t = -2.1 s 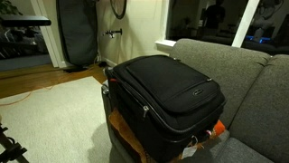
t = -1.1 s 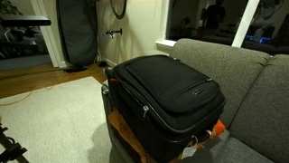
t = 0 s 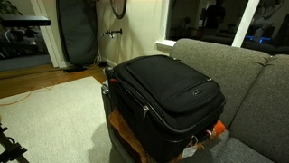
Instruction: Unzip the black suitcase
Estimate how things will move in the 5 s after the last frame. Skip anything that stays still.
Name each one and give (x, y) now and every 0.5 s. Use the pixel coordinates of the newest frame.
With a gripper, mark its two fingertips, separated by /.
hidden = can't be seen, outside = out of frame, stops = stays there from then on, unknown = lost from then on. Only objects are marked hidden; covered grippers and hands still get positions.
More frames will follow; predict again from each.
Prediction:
black robot gripper: outside outside outside outside outside (69, 8)/(63, 6) (74, 14)/(67, 12) (79, 20)/(71, 18) (83, 25)/(74, 24) (88, 30)/(77, 30) (92, 35)/(81, 35)

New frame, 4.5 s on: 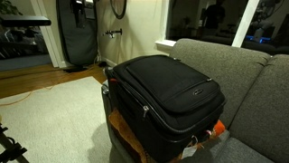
black robot gripper: (89, 31)/(78, 30) (92, 36)/(82, 36) (96, 41)/(86, 42) (103, 48)/(92, 49) (108, 57)/(97, 58) (114, 66)/(103, 66) (119, 71)/(108, 69) (120, 73)/(111, 70) (120, 75)/(112, 72) (121, 77)/(113, 74) (123, 83)/(115, 78)

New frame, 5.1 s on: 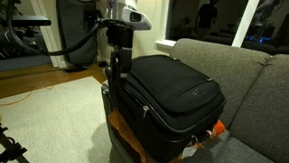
black robot gripper: (123, 83)/(115, 79) (131, 88)/(122, 82) (139, 93)/(129, 85) (142, 99)/(132, 90) (143, 110)/(132, 97) (143, 114)/(132, 100) (143, 116)/(131, 101) (144, 118)/(130, 102) (149, 117)/(137, 103) (146, 120)/(135, 105) (141, 124)/(131, 108)

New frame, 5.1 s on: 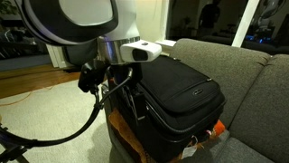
black robot gripper: (141, 124)/(131, 108) (142, 123)/(131, 107) (142, 123)/(132, 107) (143, 123)/(133, 108) (143, 125)/(133, 109) (144, 126)/(134, 109) (144, 126)/(135, 110) (143, 126)/(135, 110) (143, 125)/(136, 111) (144, 123)/(138, 113) (144, 119)/(141, 114)

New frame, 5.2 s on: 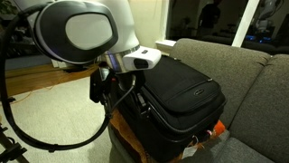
black robot gripper: (144, 118)/(142, 115) (144, 117)/(143, 115) (144, 116)/(142, 114) (143, 115)/(141, 112) (141, 114)/(139, 110) (141, 109)/(135, 103) (144, 111)/(135, 104) (148, 115)/(137, 106) (151, 119)/(139, 108) (152, 121)/(140, 110) (153, 123)/(142, 111)

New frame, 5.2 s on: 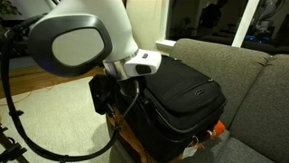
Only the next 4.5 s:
black robot gripper: (153, 123)/(142, 111) (153, 123)/(143, 112) (154, 123)/(143, 112) (154, 124)/(144, 112) (155, 125)/(144, 113) (155, 126)/(144, 113) (155, 127)/(145, 114) (156, 127)/(145, 115) stops

